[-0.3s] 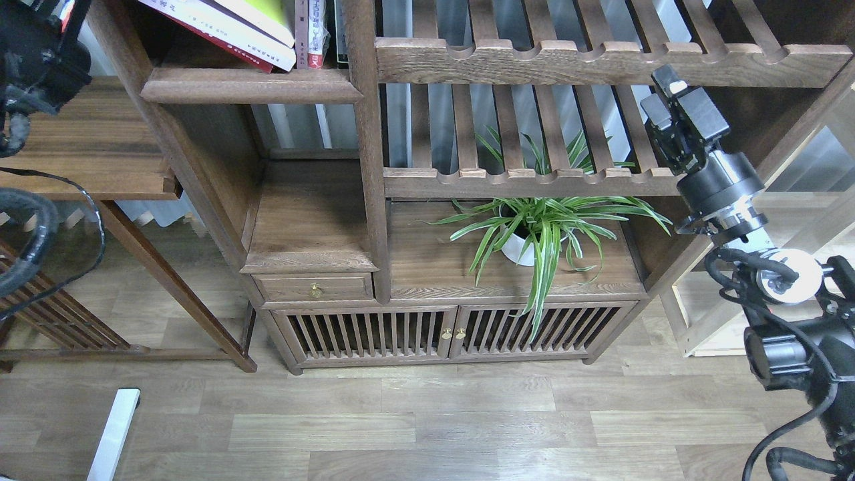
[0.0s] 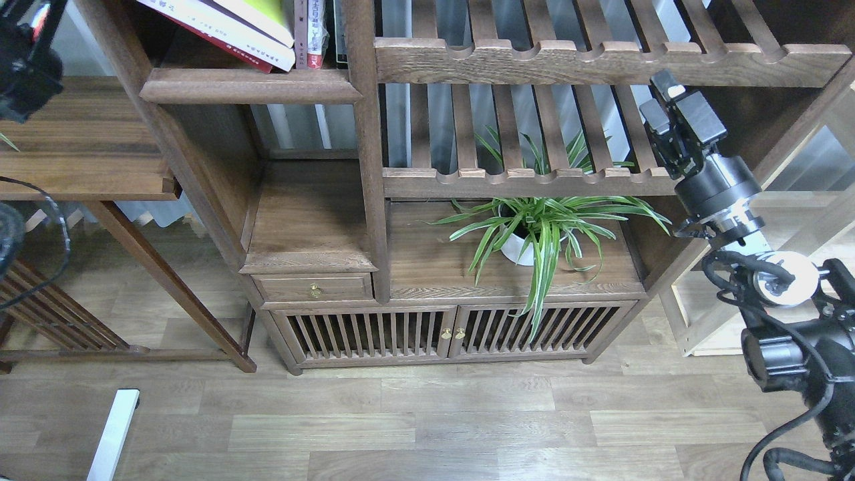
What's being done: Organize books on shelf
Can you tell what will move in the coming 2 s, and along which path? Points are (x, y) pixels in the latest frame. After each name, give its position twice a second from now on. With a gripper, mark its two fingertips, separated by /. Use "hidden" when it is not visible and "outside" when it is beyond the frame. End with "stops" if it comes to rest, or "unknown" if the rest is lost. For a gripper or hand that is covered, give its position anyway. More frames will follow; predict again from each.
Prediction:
robot's left gripper: outside outside outside outside outside/(501, 61)
robot's right gripper: (678, 76)/(623, 103) (670, 80)/(616, 108) (672, 75)/(612, 105) (678, 57)/(615, 87) (676, 28)/(610, 64)

